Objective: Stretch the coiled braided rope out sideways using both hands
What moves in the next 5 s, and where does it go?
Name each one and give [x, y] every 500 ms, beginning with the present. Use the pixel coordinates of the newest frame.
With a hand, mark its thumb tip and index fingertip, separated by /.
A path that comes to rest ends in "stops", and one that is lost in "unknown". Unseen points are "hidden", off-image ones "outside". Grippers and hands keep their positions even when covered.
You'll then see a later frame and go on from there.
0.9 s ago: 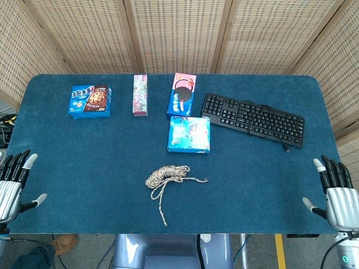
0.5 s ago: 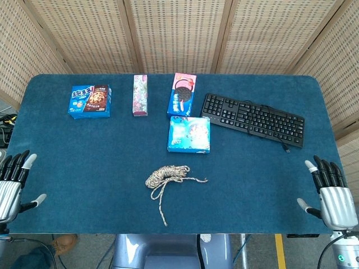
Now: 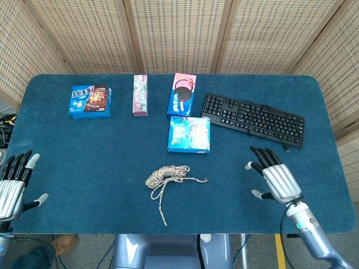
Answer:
left robot hand: [47, 195]/[38, 155] [50, 196]/[44, 156] [53, 196]/[48, 156] [53, 196]/[48, 156] [53, 196]/[48, 156] [53, 196]/[48, 156] [54, 197]/[50, 157] [78, 200]/[87, 163] [108, 202]/[124, 180] [134, 205]/[149, 194] [155, 209]/[167, 201]
right robot hand: [253, 192]/[247, 167] [217, 191]/[210, 173] [203, 187]/[199, 175] [205, 186]/[202, 176] [202, 186]/[200, 179] [200, 184]/[199, 180] [199, 184]/[198, 179] stops

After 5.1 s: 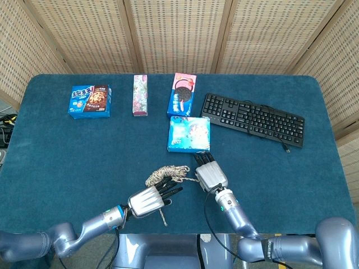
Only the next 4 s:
coiled beige braided rope: [167, 178] [167, 178] [167, 178] [167, 178] [168, 177] [169, 176] [167, 173] [158, 166] [155, 164]
left robot hand: [159, 210]/[171, 202] [162, 213]/[172, 205] [165, 215]/[173, 209] [166, 214]/[172, 210] [162, 210]/[166, 207] [150, 200]/[156, 196] [117, 177]/[122, 172] [87, 165]/[91, 158] [80, 170]/[90, 147]
right robot hand: [199, 182]/[197, 178] [199, 182]/[196, 178] [199, 182]/[197, 178] [199, 183]/[197, 178] [200, 182]/[199, 177] [202, 178]/[200, 173] [215, 174]/[213, 169] [240, 173]/[238, 168] [247, 178]/[241, 152]

